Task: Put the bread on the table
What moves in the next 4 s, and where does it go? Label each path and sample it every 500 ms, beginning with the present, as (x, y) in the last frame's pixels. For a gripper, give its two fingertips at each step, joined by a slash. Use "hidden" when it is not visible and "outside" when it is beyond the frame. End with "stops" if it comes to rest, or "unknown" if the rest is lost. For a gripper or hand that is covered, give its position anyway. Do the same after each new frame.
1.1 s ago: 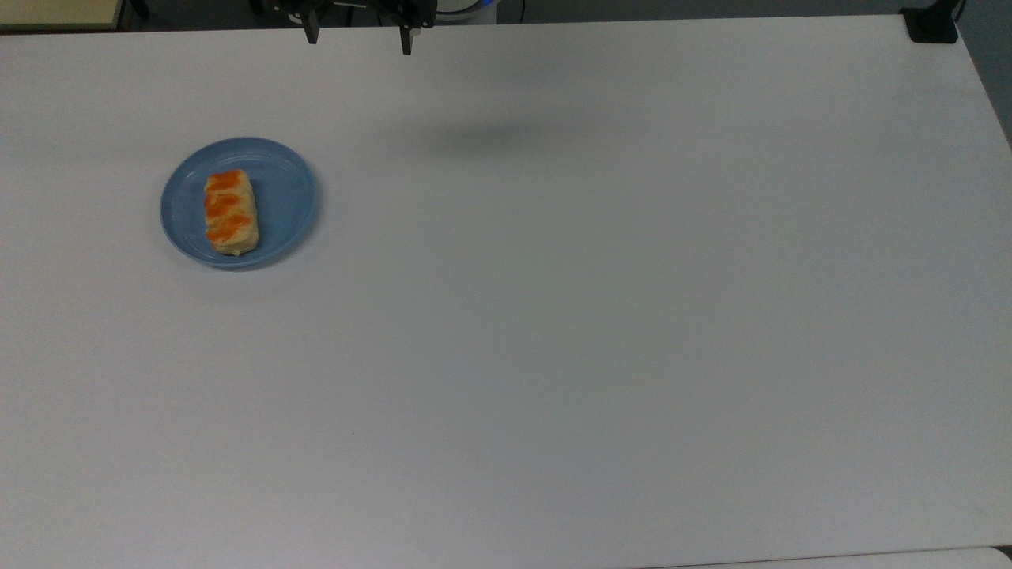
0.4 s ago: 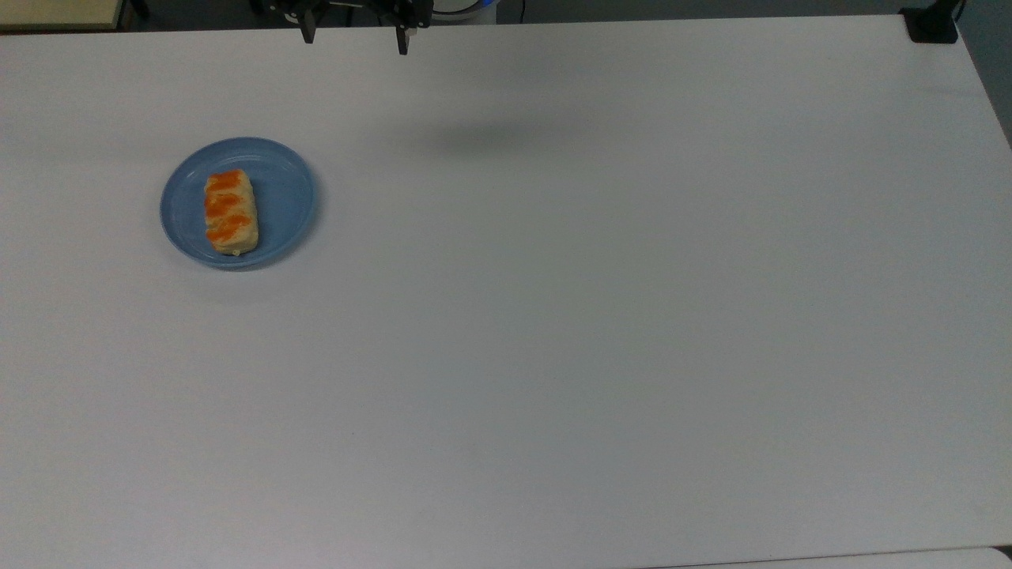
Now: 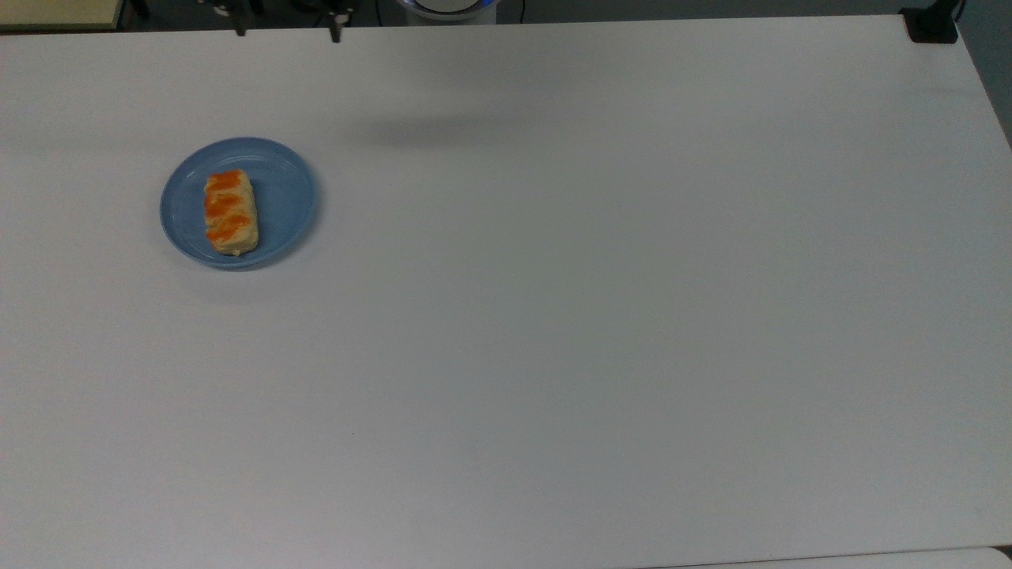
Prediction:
toasted bread roll: (231, 212) (231, 212) (229, 213) (219, 218) (198, 234) (194, 312) (200, 349) stops
gripper: (239, 33)/(324, 39) (141, 133)/(220, 137) (182, 216)/(252, 217) (207, 224)/(238, 224) (184, 236)/(216, 237) (176, 312)/(212, 313) (172, 361)/(226, 366) (106, 275)/(192, 287) (239, 56)/(323, 65)

